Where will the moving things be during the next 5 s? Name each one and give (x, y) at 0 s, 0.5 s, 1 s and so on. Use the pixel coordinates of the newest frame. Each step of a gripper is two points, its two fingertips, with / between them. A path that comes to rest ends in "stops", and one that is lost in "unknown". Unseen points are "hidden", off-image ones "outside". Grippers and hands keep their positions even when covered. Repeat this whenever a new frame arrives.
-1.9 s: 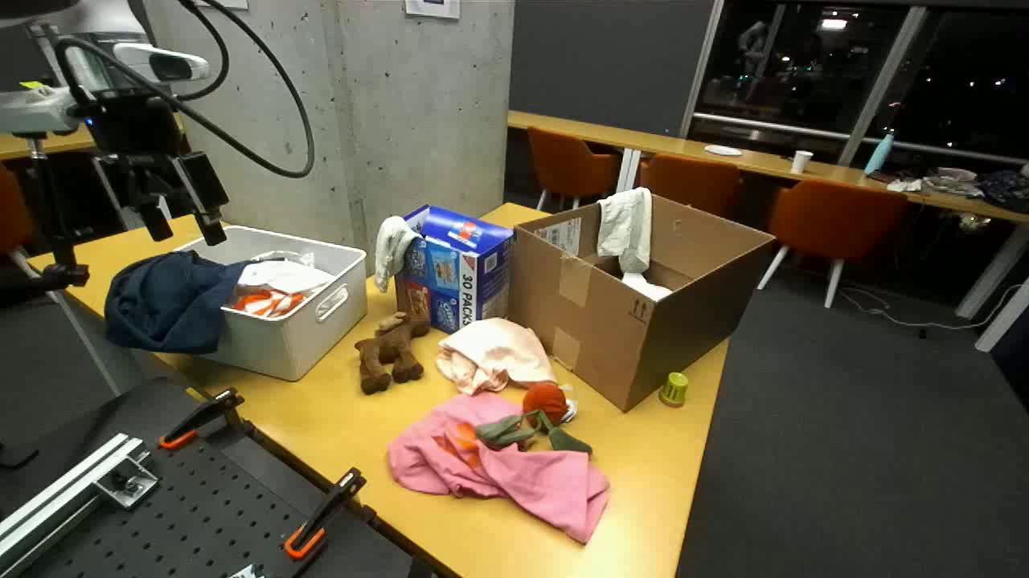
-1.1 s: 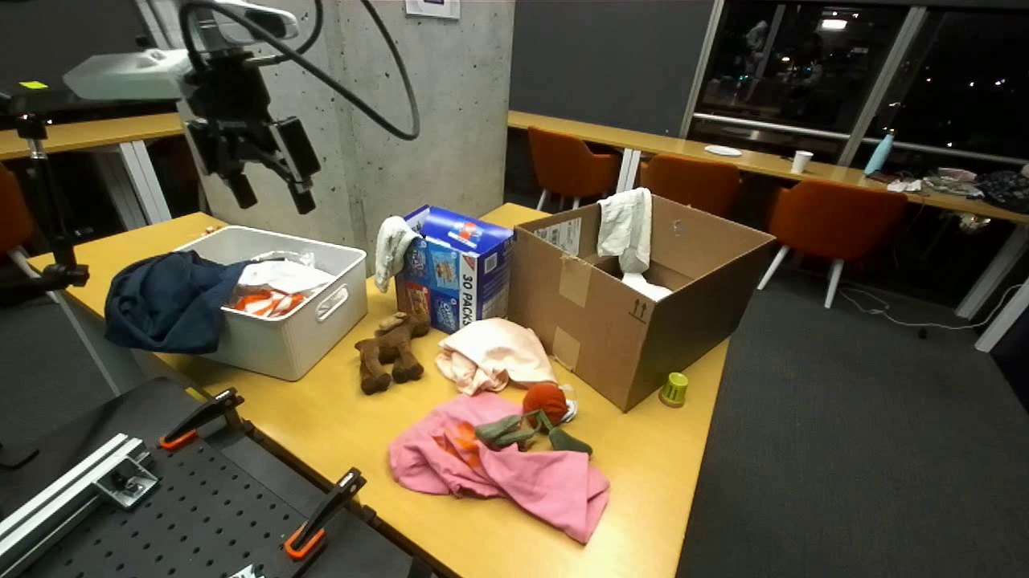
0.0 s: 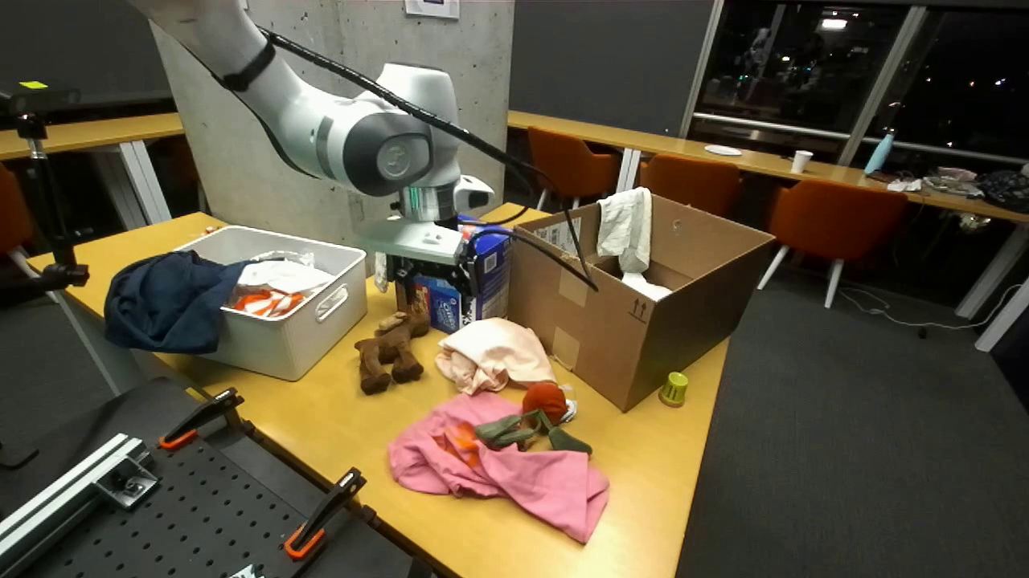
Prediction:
peach cloth: (494, 355) (494, 355) (494, 355) (494, 355) (494, 355) (491, 357) (488, 358) (466, 356) (409, 352) (392, 356) (391, 358)
gripper: (464, 312)/(414, 303) (476, 324)/(428, 315) (487, 323)/(441, 315) (489, 331)/(447, 324) (492, 360)/(451, 351) (489, 367)/(463, 361) (478, 364)/(472, 363) (448, 345)/(443, 344) (382, 329)/(377, 328) (381, 324)/(357, 320) (411, 323)/(369, 317)

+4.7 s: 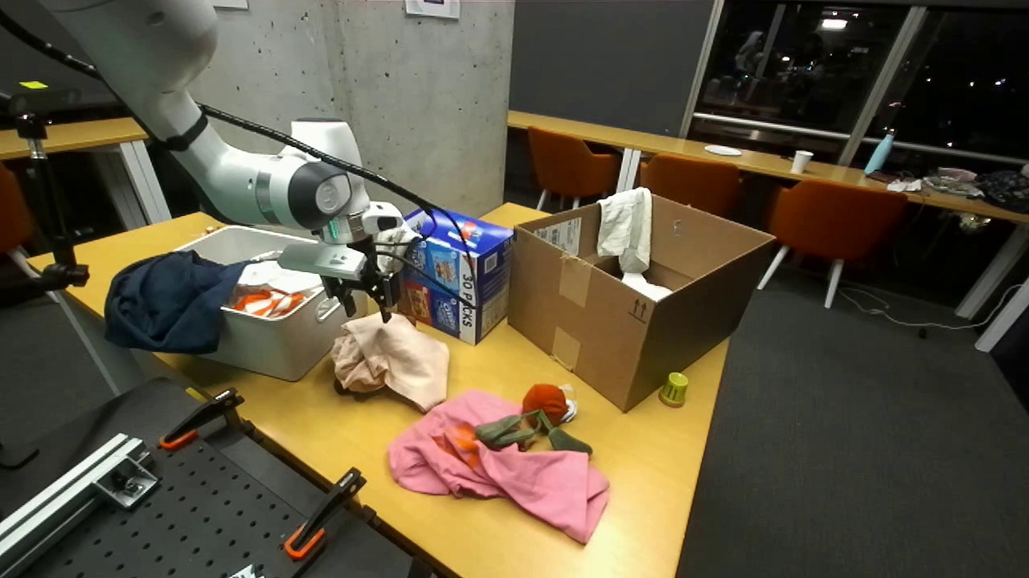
peach cloth: (391, 358) (391, 358) (391, 358) (391, 359) (385, 362) (376, 364) (374, 368) (372, 369) (369, 362) (367, 344) (368, 344)
gripper: (387, 319)/(354, 315) (421, 329)/(378, 323) (417, 335)/(374, 331) (408, 343)/(365, 340) (403, 348)/(361, 344) (383, 359)/(343, 354) (380, 364)/(361, 361) (381, 359)/(379, 359) (380, 343)/(380, 343) (382, 320)/(382, 320) (374, 325)/(374, 325)

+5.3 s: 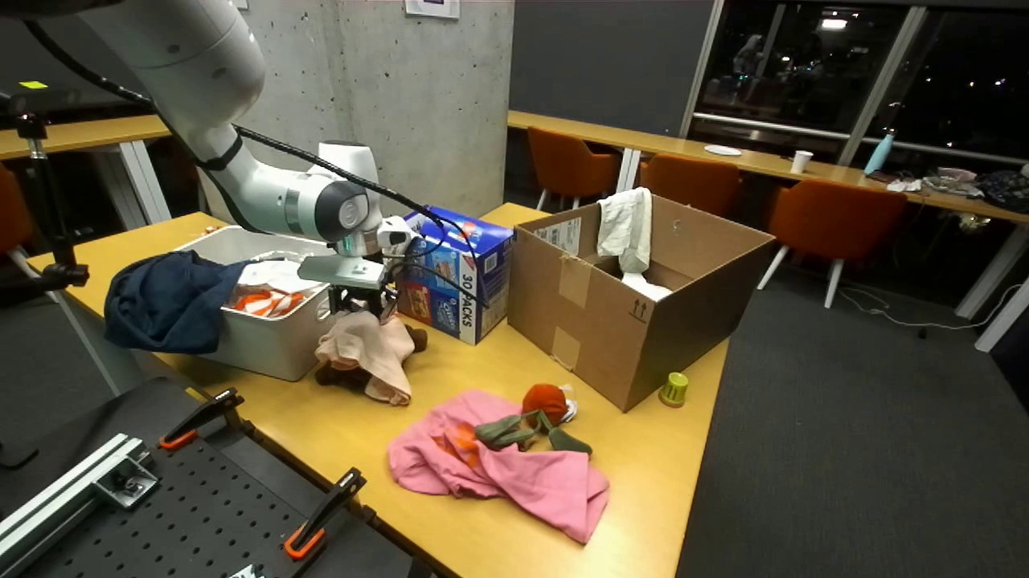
peach cloth: (368, 350) (372, 354) (376, 358) (376, 362) (376, 365) (372, 367) (369, 369) (368, 367) (369, 364) (373, 357) (374, 325)
brown plush animal: (367, 353) (367, 354) (368, 355) (368, 355) (368, 355) (368, 356) (368, 356) (369, 354) (371, 351) (380, 344) (383, 312)
gripper: (377, 330)/(367, 329) (399, 325)/(367, 321) (411, 331)/(369, 325) (407, 340)/(364, 335) (403, 347)/(360, 343) (397, 350)/(355, 346) (397, 354)/(355, 350) (388, 355)/(362, 352) (384, 354)/(373, 353) (392, 347)/(389, 347) (396, 321)/(393, 320)

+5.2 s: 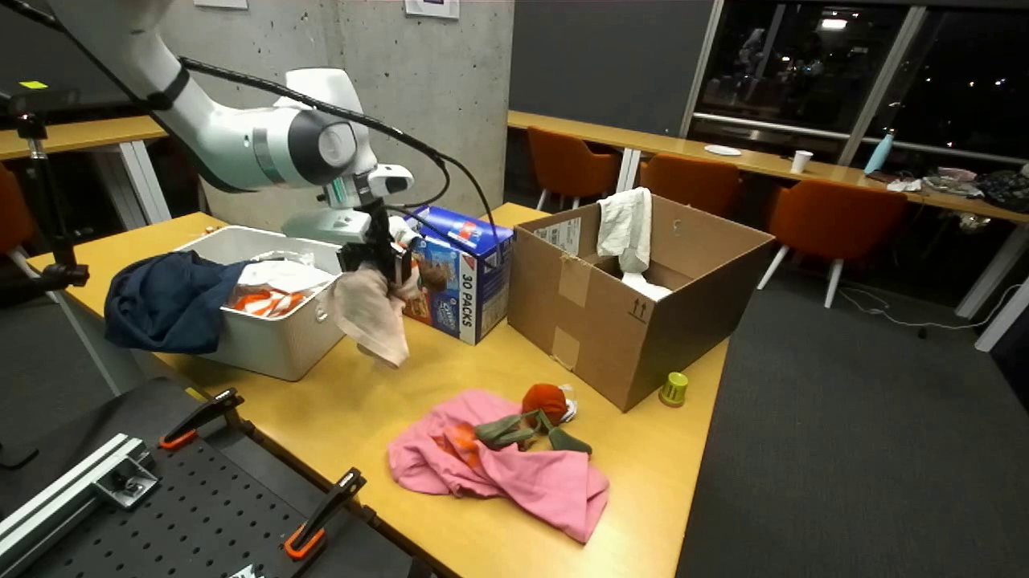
peach cloth: (373, 308) (336, 283) (299, 258) (308, 264) (315, 268) stops
brown plush animal: (383, 295) (346, 279) (309, 262) (310, 266) stops
gripper: (391, 297)/(388, 297) (340, 237)/(337, 238) (322, 251)/(318, 252) (323, 259)/(316, 261) (333, 221)/(305, 228) (357, 193)/(318, 203) (396, 221)/(358, 225) (406, 241)/(369, 242) (403, 238)/(367, 241) (410, 228)/(374, 233) (414, 231)/(388, 235)

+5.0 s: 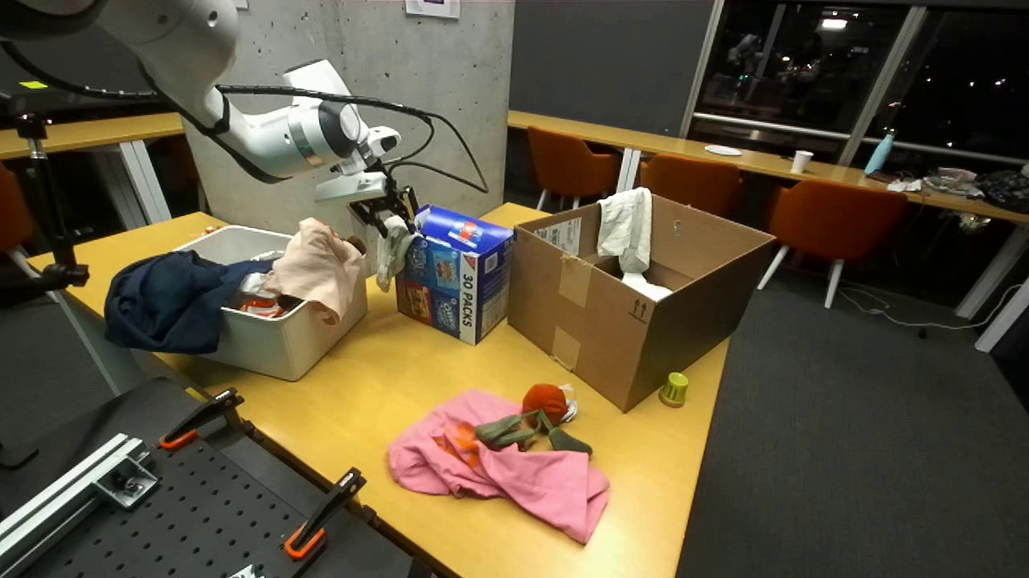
light grey towel: (396, 249) (392, 249) (395, 239) (417, 226) (441, 242) (477, 301) (488, 324) (498, 345) (507, 356) (516, 341) (525, 344)
gripper: (414, 231)/(388, 235) (402, 229)/(396, 230) (395, 218)/(392, 219) (407, 192)/(403, 192) (419, 210)/(416, 210) (471, 277)/(467, 276) (502, 319)/(498, 317) (504, 351)/(500, 348) (474, 278)/(470, 277) (491, 253)/(487, 252) (555, 299)/(551, 298)

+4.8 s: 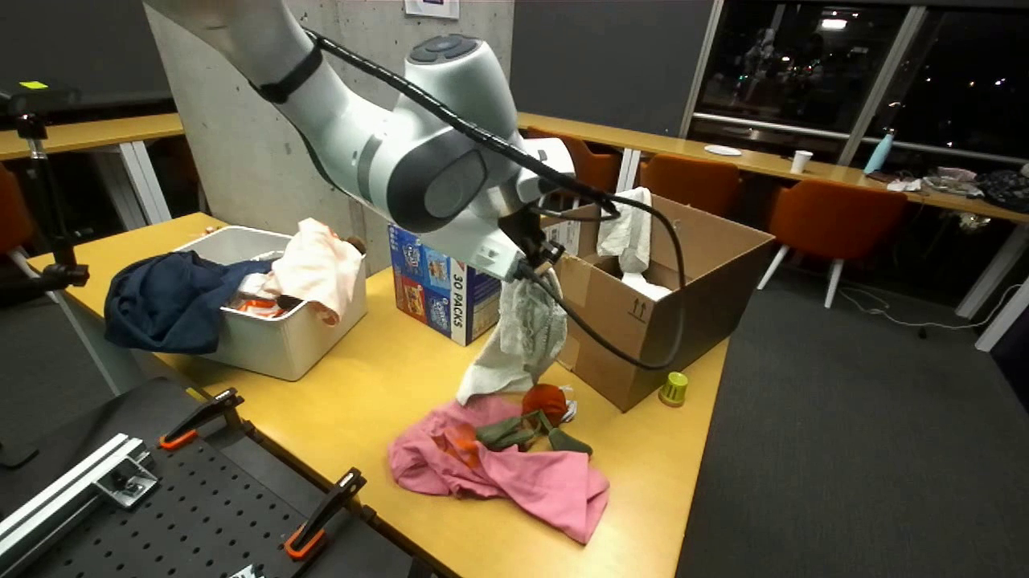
light grey towel: (521, 332) (531, 361) (542, 390) (535, 399) (521, 401) (520, 401) (519, 402) (518, 407) stops
gripper: (536, 278)/(531, 276) (560, 326)/(556, 324) (544, 366)/(540, 363) (536, 386)/(515, 371) (560, 359)/(517, 331) (556, 338)/(515, 313) (553, 364)/(515, 338) (549, 406)/(512, 376) (560, 414)/(522, 383) (543, 410)/(508, 381) (545, 422)/(517, 396)

